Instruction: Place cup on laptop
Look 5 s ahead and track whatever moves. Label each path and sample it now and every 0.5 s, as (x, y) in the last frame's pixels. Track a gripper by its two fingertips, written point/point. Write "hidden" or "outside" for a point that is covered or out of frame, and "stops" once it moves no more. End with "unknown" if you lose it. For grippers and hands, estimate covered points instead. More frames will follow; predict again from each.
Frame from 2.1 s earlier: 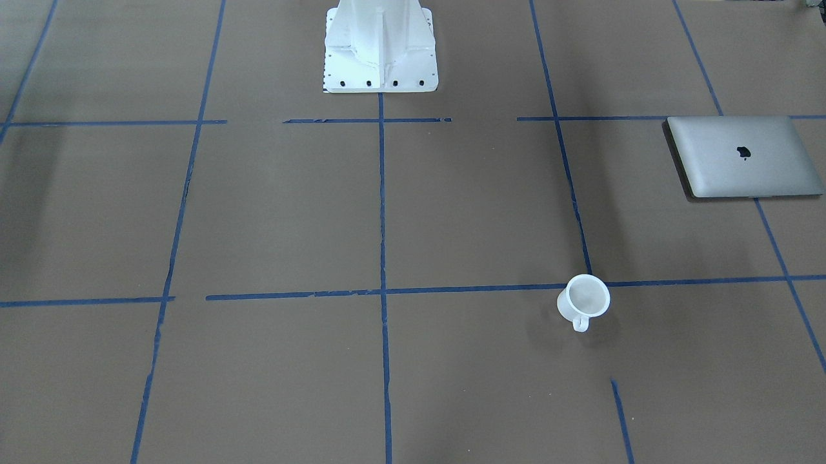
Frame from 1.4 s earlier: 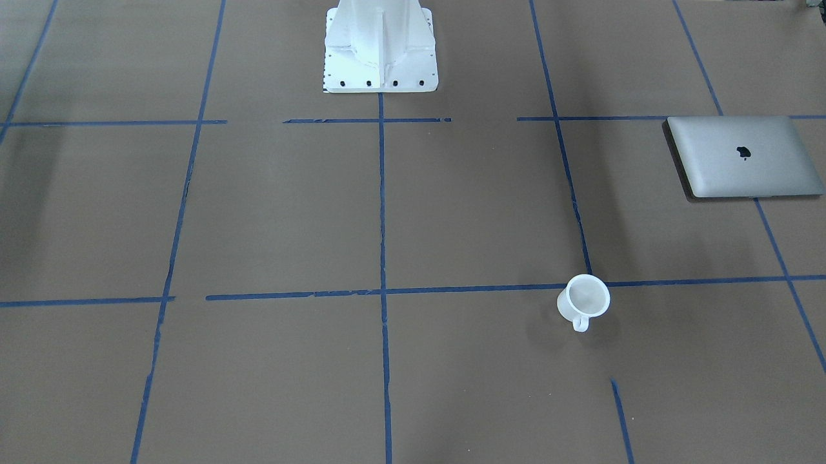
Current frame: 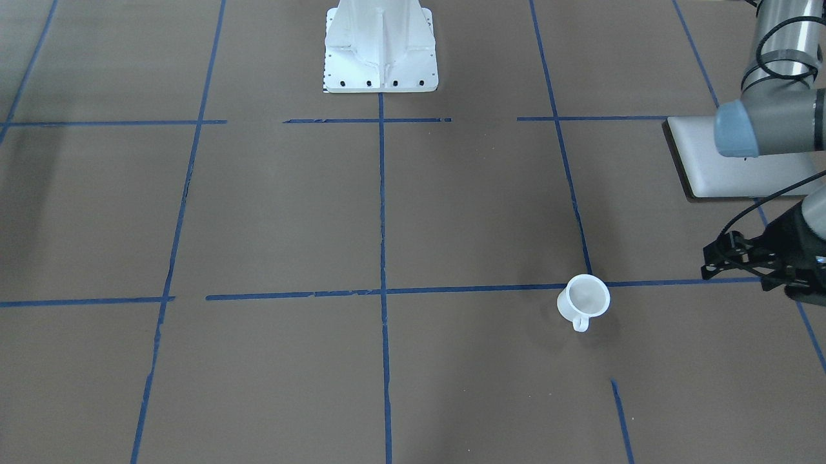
white cup with handle: (583, 300) (583, 300) (583, 300) (583, 300) (584, 299) (588, 288) (601, 276) (668, 257) (736, 238) (769, 202) (799, 165)
robot's left gripper: (764, 285)/(709, 274) (670, 322)/(618, 311) (613, 315)/(564, 306) (604, 322)/(557, 314) (597, 324)/(562, 318) (577, 313)/(569, 312) (590, 315)/(583, 314) (648, 327)/(639, 327) (738, 293)/(727, 292) (821, 225)/(810, 223) outside/(820, 183)

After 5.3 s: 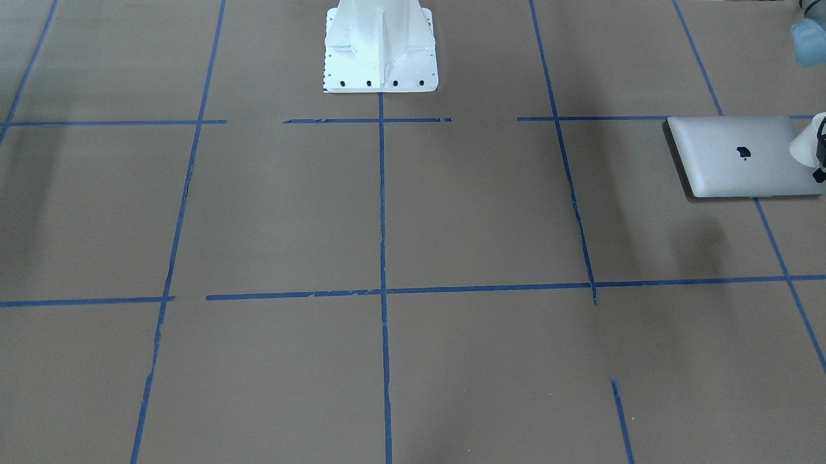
white cup with handle: (817, 143) (799, 145) (782, 146) (764, 148) stops
robot's left gripper: (824, 181)/(816, 180) (805, 180)/(798, 180) (774, 181)/(767, 181) (763, 180)/(756, 180) (761, 180)/(754, 179) (780, 178)/(743, 176) (788, 179)/(749, 172) outside outside stops

